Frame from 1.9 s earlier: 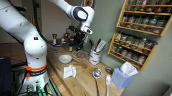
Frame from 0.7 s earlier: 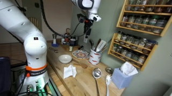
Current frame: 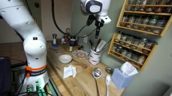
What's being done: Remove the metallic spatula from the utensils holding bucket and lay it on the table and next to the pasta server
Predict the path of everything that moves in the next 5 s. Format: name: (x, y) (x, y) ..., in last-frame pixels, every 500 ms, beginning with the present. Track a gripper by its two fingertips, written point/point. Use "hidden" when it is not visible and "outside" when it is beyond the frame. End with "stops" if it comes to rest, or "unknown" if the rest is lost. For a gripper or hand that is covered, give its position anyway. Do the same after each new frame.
metallic slotted spatula: (98, 50) (98, 50) (98, 50) (98, 50) (98, 50) (98, 50) (97, 49) (98, 44) (98, 39) (98, 33) (97, 28)
gripper: (96, 38)/(97, 33) (97, 38)/(97, 33) (100, 39)/(101, 34) (102, 41)/(103, 37) (103, 43)/(104, 39) (103, 43)/(104, 42) (102, 43)/(102, 42) (101, 37)/(102, 37) (102, 31)/(102, 31) (102, 25)/(102, 25) (99, 19)/(99, 19)

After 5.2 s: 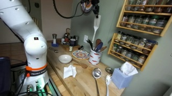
metallic slotted spatula: (96, 27) (94, 28) (87, 34) (86, 39) (88, 46) (87, 63) (87, 66) (89, 68) (90, 73) (91, 78) (91, 80)
gripper: (98, 18)/(98, 18) (95, 16)/(95, 16) (91, 22)/(91, 22) (92, 27)/(92, 28) (94, 33)/(94, 33) (93, 51)/(93, 52) (93, 51)/(93, 51) (94, 53)/(94, 53) (95, 58)/(95, 58) (95, 63)/(95, 63) (95, 65)/(95, 65)

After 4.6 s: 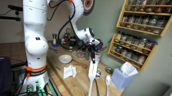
metallic slotted spatula: (92, 79) (90, 80) (89, 81) (89, 82) (90, 81) (92, 81) (91, 82) (91, 83) (91, 85) (91, 87) (91, 87)
gripper: (95, 63)/(95, 63) (95, 65)/(95, 65) (92, 67)/(92, 67) (89, 66)/(89, 67) (91, 65)/(91, 65) (92, 65)/(92, 66) (91, 67)/(91, 67) (91, 68)/(91, 68) (92, 67)/(91, 68) (92, 65)/(89, 68) (90, 63)/(87, 64)

